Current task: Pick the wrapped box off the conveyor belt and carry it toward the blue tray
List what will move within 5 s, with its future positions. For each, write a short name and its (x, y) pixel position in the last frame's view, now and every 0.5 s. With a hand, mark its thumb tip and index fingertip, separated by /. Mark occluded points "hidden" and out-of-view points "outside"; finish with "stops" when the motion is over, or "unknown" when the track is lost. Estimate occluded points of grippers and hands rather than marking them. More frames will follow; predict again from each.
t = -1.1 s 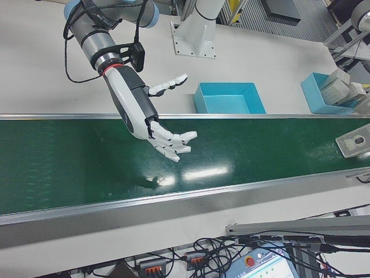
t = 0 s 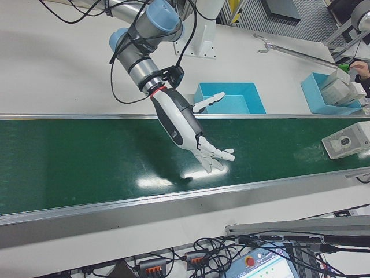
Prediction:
plastic-wrapped grey box: (349, 140) (345, 140) (340, 140) (334, 141) (328, 141) (321, 141) (313, 142) (306, 142) (298, 142) (290, 143) (282, 143)
blue plastic tray: (331, 96) (326, 82) (322, 69) (318, 63) (314, 64) (311, 65) (311, 65) (294, 66) (262, 68) (246, 69) (249, 71)
reacher tool with green handle: (303, 55) (303, 55) (303, 55) (309, 51) (321, 42) (332, 34) (340, 54) (331, 65) (307, 68) (294, 69) (294, 70)
white five-fingered robot hand: (224, 94)/(234, 158) (236, 103)/(248, 166) (247, 112)/(262, 173) (254, 116)/(270, 179) (255, 116)/(270, 182) (257, 115)/(271, 186) (252, 114)/(266, 181) (250, 112)/(264, 177) (250, 110)/(263, 175) (250, 109)/(263, 172) (251, 110)/(263, 171)
human hand: (352, 68)/(349, 67) (353, 61)/(349, 57) (353, 54)/(350, 48) (353, 50)/(350, 43) outside outside outside outside outside (351, 71)/(345, 72) (345, 66)/(339, 62)

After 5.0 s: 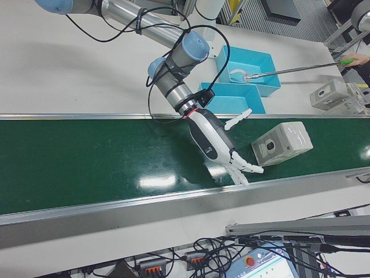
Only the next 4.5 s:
plastic-wrapped grey box: (282, 143) (273, 143) (265, 144) (258, 143) (252, 143) (250, 137) (261, 108) (272, 79) (273, 70) (269, 69)
blue plastic tray: (249, 71) (238, 69) (229, 68) (228, 68) (226, 68) (225, 68) (223, 69) stops
reacher tool with green handle: (294, 70) (284, 69) (275, 68) (281, 62) (287, 57) (292, 52) stops
small wrapped white box: (353, 98) (353, 98) (353, 98) (353, 98) (353, 98) (353, 99) (351, 103) (349, 106) stops
white five-fingered robot hand: (251, 110)/(263, 171) (248, 112)/(259, 171) (245, 113)/(255, 172) (242, 118)/(255, 168) (239, 122)/(254, 164) (240, 120)/(256, 156) (255, 90)/(265, 129) (270, 61)/(274, 102) (271, 53)/(277, 94) (267, 53)/(277, 94)
human hand: (345, 66)/(339, 62) (337, 69)/(332, 68) (330, 72)/(326, 72) (334, 69)/(329, 66) (338, 67)/(332, 60) (342, 65)/(335, 56) outside outside outside (348, 91)/(346, 85)

